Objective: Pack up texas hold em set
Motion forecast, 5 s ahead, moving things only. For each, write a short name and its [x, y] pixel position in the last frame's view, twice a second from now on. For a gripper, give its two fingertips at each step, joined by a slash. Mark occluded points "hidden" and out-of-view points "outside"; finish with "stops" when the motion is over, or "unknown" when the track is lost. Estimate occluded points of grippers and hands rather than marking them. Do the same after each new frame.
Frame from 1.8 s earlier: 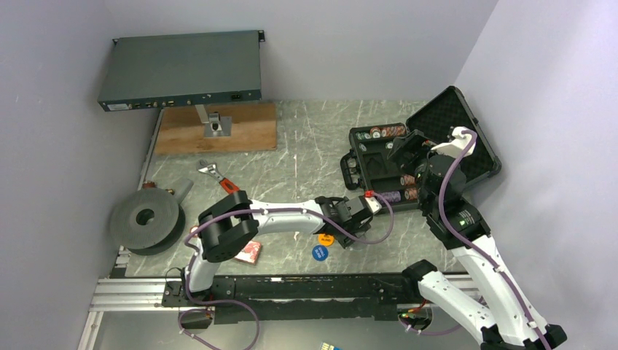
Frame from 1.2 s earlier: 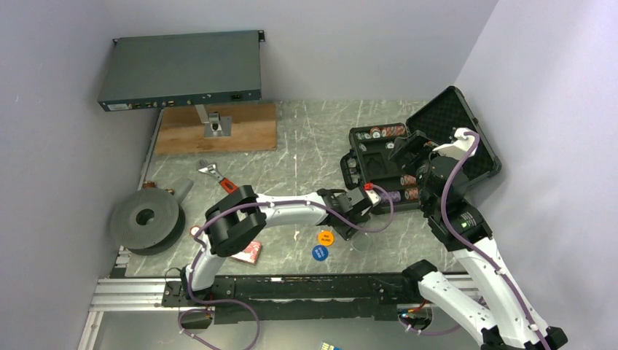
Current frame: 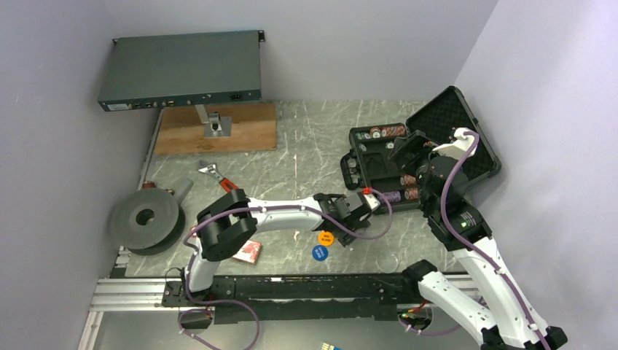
robot's left gripper: [333, 222]/[347, 239] [368, 229]/[380, 253] [381, 242]/[388, 269] [384, 242]/[390, 270] [383, 247]/[388, 275] [386, 254]/[388, 283] [389, 253]/[393, 280] [383, 241]/[390, 264] [382, 241]/[388, 258] [375, 241]/[381, 258] [366, 227]/[374, 244]
robot's right gripper: [398, 138]/[427, 151] [408, 131]/[435, 146] [409, 137]/[437, 151] [407, 139]/[434, 153] [402, 139]/[429, 152] [396, 138]/[424, 150] [394, 138]/[421, 150] [391, 138]/[418, 150] [390, 138]/[416, 149] [388, 136]/[415, 147] [390, 129]/[417, 141]

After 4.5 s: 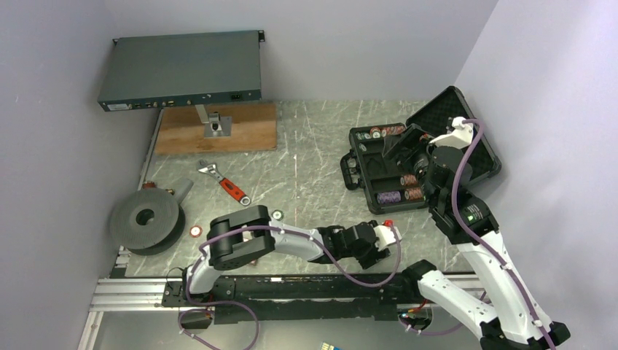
robot's left gripper: [373, 241]/[379, 258] [365, 225]/[374, 241] [360, 194]/[370, 209] [367, 175]/[378, 188] [378, 174]/[388, 186] [380, 180]/[389, 192] [378, 175]/[392, 193] [337, 184]/[354, 202] [273, 199]/[295, 212] [231, 213]/[256, 223] [224, 212]/[250, 223]
robot's right gripper: [388, 135]/[415, 147] [390, 129]/[417, 141] [389, 129]/[416, 141] [389, 131]/[415, 142] [388, 134]/[414, 145] [386, 134]/[412, 145] [384, 134]/[410, 145] [374, 125]/[400, 135] [358, 157]/[378, 159] [355, 165]/[370, 165] [355, 167]/[361, 166]

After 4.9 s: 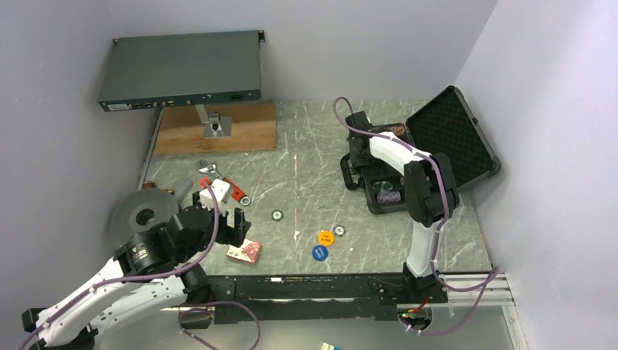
black poker case: [421, 153] [368, 145] [332, 149] stops
clear dealer button: [383, 187] [343, 188] [317, 194] [317, 194] [317, 194] [317, 194] [317, 194] [317, 194] [317, 194] hidden hidden
blue small blind button: [320, 252] [320, 252] [320, 252] [320, 252] [320, 252] [320, 252] [320, 252] [318, 252] [310, 248] [299, 232] hidden
robot's right gripper: [357, 167]/[361, 166] [313, 174]/[319, 172] [282, 186]/[288, 183] [270, 176]/[295, 165] [320, 213]/[347, 209] [316, 246]/[343, 246] [309, 253]/[329, 252] [312, 254]/[326, 253] [306, 251]/[320, 249] [294, 233]/[308, 230] [297, 194]/[307, 192]

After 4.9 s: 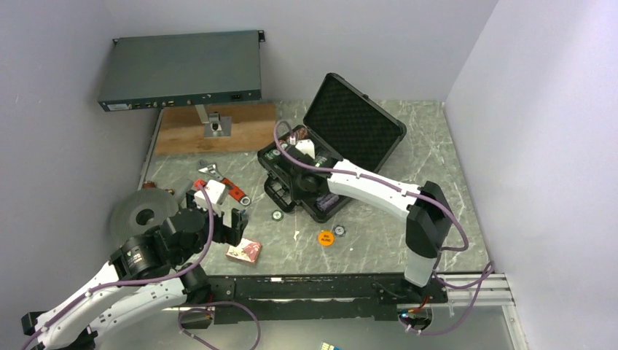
blue small blind button: hidden [223, 208] [222, 209] [221, 210] [220, 211] [219, 211] [219, 211] [220, 210] [223, 209] [233, 194] [258, 177]
robot's left gripper: [219, 208]/[247, 220] [214, 207]/[244, 218] [201, 209]/[232, 208] [206, 211]/[230, 205] [210, 214]/[230, 207] [209, 214]/[228, 206] [210, 213]/[226, 208] [213, 212]/[226, 208] [219, 211]/[232, 208] [226, 194]/[239, 191] [252, 172]/[265, 171]
robot's right gripper: [297, 196]/[307, 195] [277, 200]/[297, 194] [278, 203]/[302, 193] [309, 198]/[336, 190] [314, 198]/[340, 190] [313, 198]/[339, 190] [315, 196]/[341, 188] [317, 194]/[343, 186] [318, 193]/[344, 186] [316, 186]/[342, 179] [324, 177]/[352, 172]

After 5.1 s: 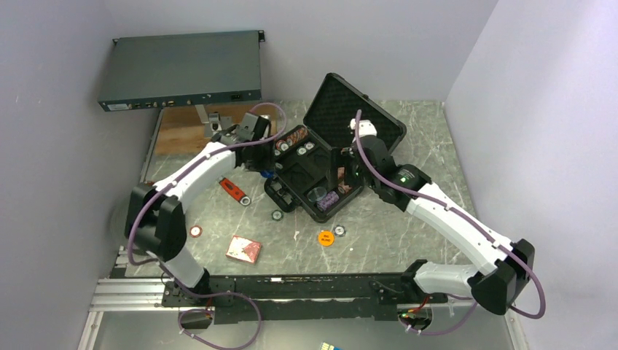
blue small blind button: [267, 172] [284, 173] [295, 175] [297, 177] stops
robot's left gripper: [261, 170]/[274, 169] [284, 164]/[296, 165] [290, 173]/[302, 175] [294, 175]/[306, 177] [290, 175]/[308, 178] [284, 172]/[307, 177] [273, 168]/[298, 174] [235, 190]/[263, 198] [218, 204]/[247, 213] stops
robot's right gripper: [328, 173]/[356, 169] [342, 166]/[372, 165] [346, 165]/[376, 166] [345, 166]/[375, 166] [344, 167]/[373, 167] [342, 168]/[371, 168] [335, 174]/[363, 173] [324, 211]/[352, 213] [311, 235]/[338, 237] [314, 238]/[339, 241] [316, 238]/[335, 239]

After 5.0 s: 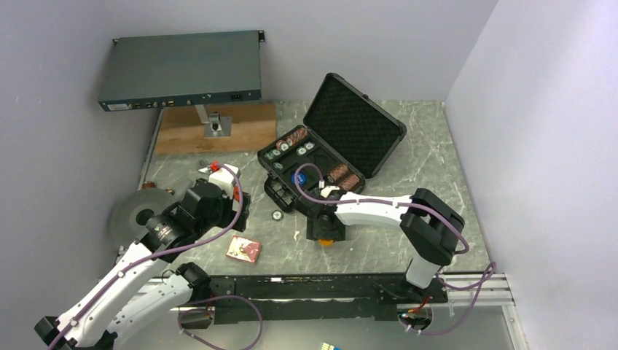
orange big blind button: [325, 238] [323, 238] [321, 238] [315, 231] [310, 224] [311, 203] [317, 172] [321, 156] [322, 155] [320, 157] [321, 160]
robot's right gripper: [315, 238]/[334, 238] [315, 238]/[329, 238] [314, 237]/[328, 236] [311, 235]/[325, 234] [304, 225]/[318, 224] [300, 196]/[314, 194] [312, 166]/[326, 166] [316, 153]/[329, 153] [316, 155]/[328, 156] stops

